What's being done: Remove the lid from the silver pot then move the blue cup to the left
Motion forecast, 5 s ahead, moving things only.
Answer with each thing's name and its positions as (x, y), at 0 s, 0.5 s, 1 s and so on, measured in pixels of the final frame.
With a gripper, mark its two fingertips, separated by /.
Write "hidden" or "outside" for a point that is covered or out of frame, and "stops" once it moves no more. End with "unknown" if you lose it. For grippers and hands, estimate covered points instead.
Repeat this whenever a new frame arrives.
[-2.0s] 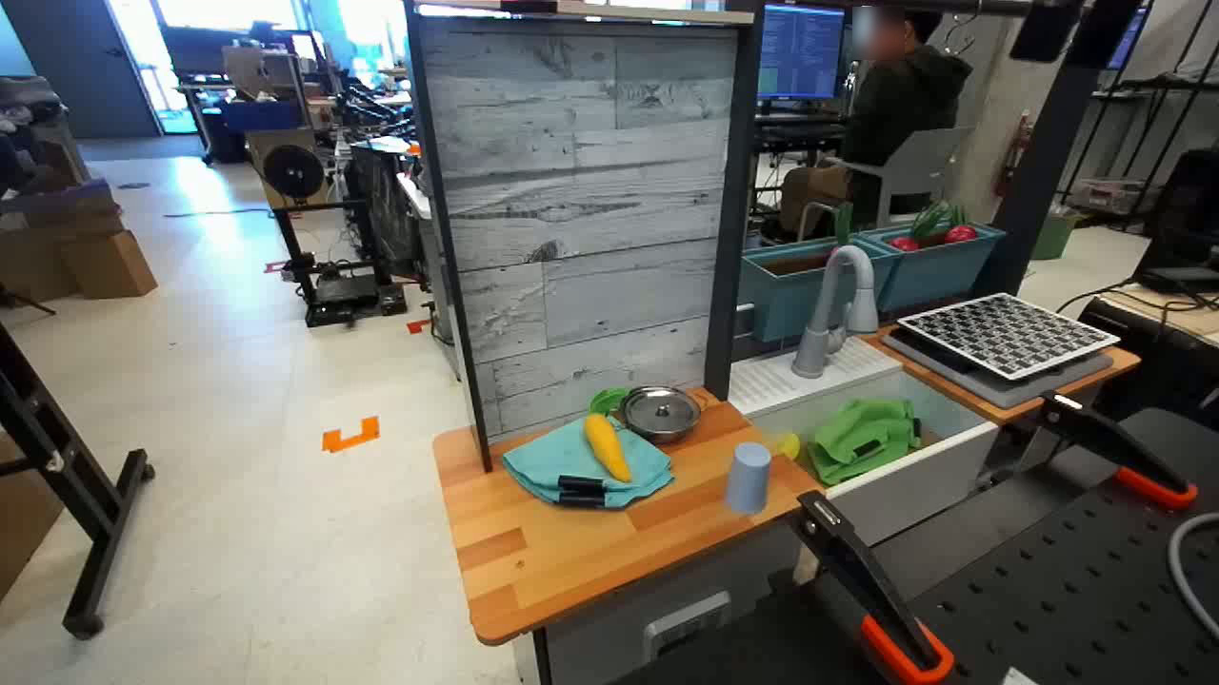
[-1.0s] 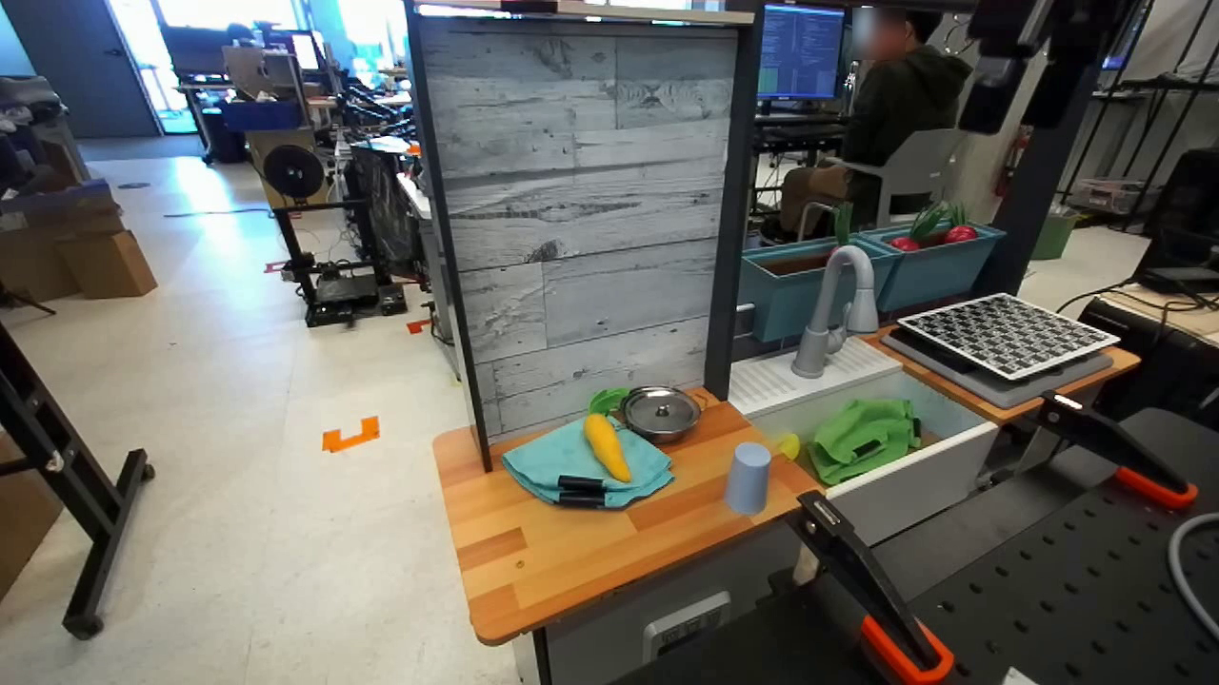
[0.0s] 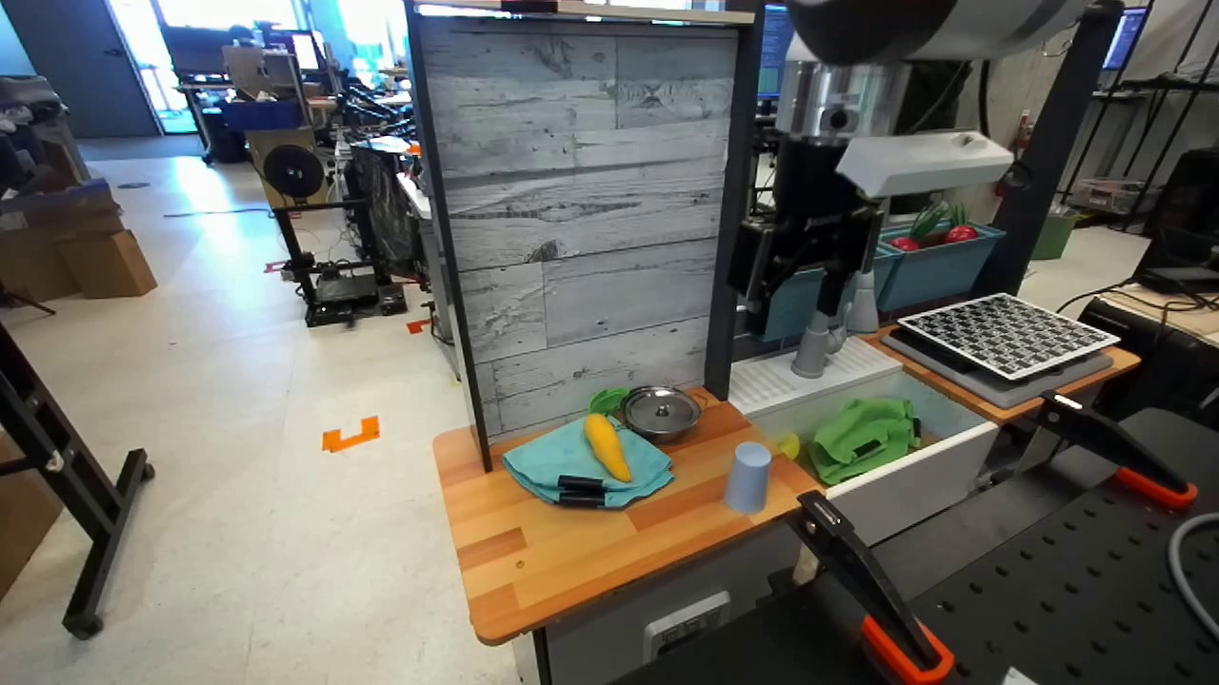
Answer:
gripper: (825, 312)/(759, 332) (762, 356)/(698, 373) (728, 385)/(666, 401) (703, 396)/(643, 413) (693, 413)/(650, 426) (677, 419)/(664, 423) (684, 402)/(641, 412) (692, 389)/(632, 402) (681, 397)/(647, 405) (670, 399)/(657, 402) (677, 397)/(664, 401)

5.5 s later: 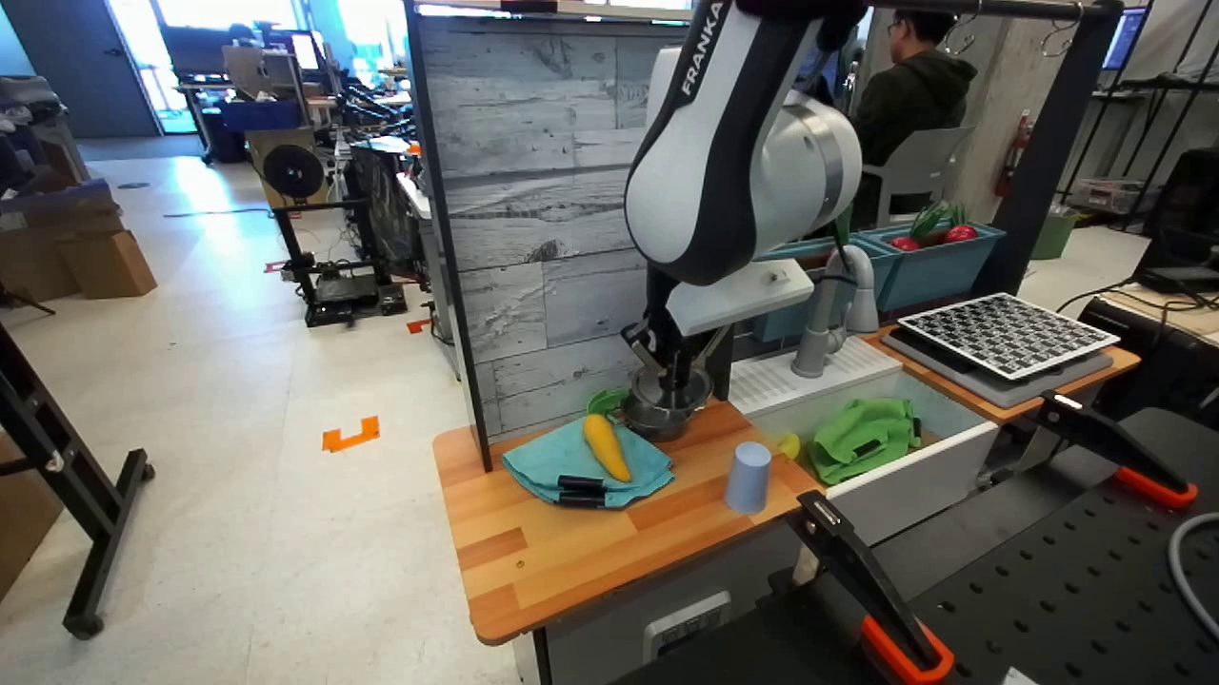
silver pot lid: (670, 388) (627, 415) (573, 453) (558, 454) (551, 454) (559, 453) (568, 448) stops
gripper: (680, 380)/(667, 385) (633, 405)/(619, 413) (584, 439)/(571, 450) (568, 448)/(556, 459) (559, 440)/(546, 451) (569, 441)/(557, 451) (574, 437)/(538, 468) (586, 425)/(532, 471) (614, 412)/(560, 460) (688, 383)/(639, 430) (742, 401)/(702, 449)

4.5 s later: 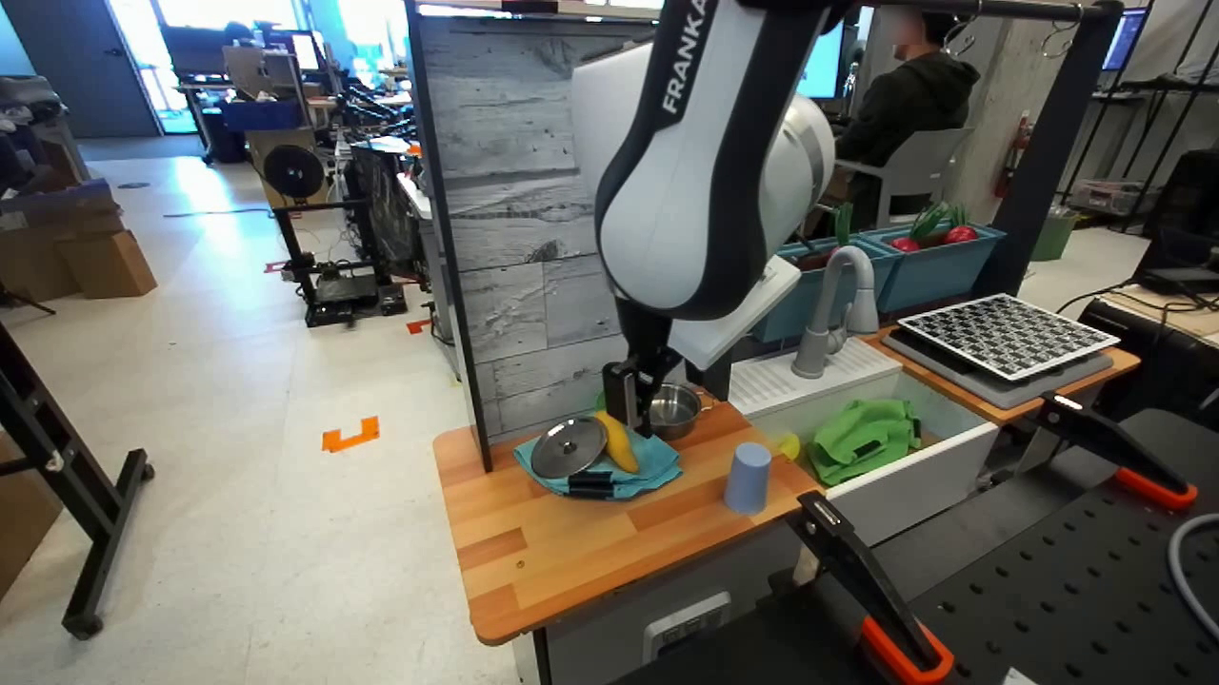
blue cup: (749, 478) (749, 478) (749, 478) (749, 478) (739, 467) (703, 453) (657, 452) (617, 466) (601, 482) (598, 499) (597, 501)
gripper: (692, 382)/(645, 430) (745, 404)/(705, 451) (765, 430)/(731, 480) (759, 453)/(739, 486) (755, 455)/(740, 480) (717, 428)/(703, 455) (656, 427)/(642, 457) (615, 438)/(600, 471) (611, 456)/(597, 488) (603, 474)/(589, 507) (600, 459)/(575, 514)

